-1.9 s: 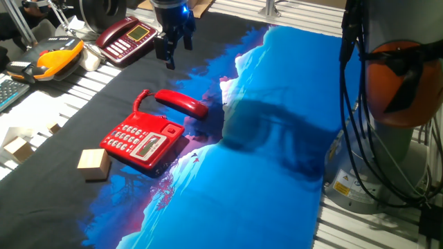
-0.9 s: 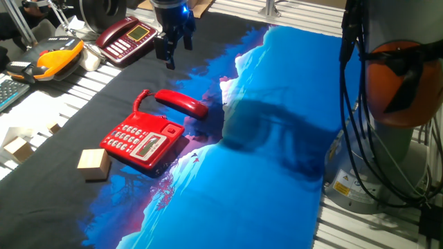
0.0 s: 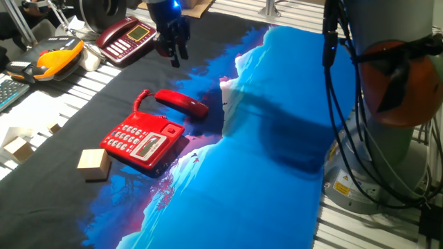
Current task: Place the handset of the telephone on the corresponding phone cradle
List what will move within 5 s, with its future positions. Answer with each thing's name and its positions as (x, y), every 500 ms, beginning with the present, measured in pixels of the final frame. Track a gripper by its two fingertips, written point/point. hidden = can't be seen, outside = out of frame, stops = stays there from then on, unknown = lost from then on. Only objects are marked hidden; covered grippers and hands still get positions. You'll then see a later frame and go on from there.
gripper: (177, 65)/(185, 58) (178, 68)/(179, 67) (178, 68)/(178, 68) (174, 72)/(174, 72) (173, 73)/(173, 73) (173, 73)/(173, 73) (173, 73)/(173, 73) (166, 79)/(174, 72) (163, 87)/(173, 77) (165, 96)/(174, 86) (165, 98)/(178, 85)

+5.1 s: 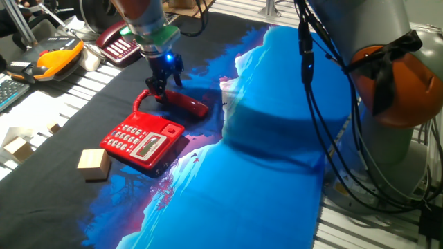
red telephone handset: (181, 103) (181, 103) (181, 103) (181, 104) (181, 103) (179, 93) (173, 94) (166, 94) stops
gripper: (167, 99)/(179, 86) (170, 101)/(182, 88) (173, 105)/(186, 92) (175, 105)/(186, 93) (175, 103)/(183, 94) (173, 96)/(181, 87) (165, 90)/(174, 82) (156, 94)/(166, 85) stops

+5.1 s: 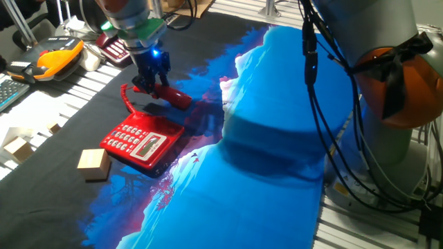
red telephone handset: (164, 94) (159, 95) (152, 104) (151, 109) (153, 115) (155, 121) (154, 122) stops
gripper: (156, 96)/(165, 86) (153, 96)/(163, 86) (141, 105)/(151, 95) (143, 114)/(153, 104) (143, 117)/(153, 107) (144, 121)/(154, 110) (143, 122)/(153, 111) (141, 122)/(152, 112) (140, 122)/(152, 111) (137, 112)/(149, 101) (136, 89)/(143, 83)

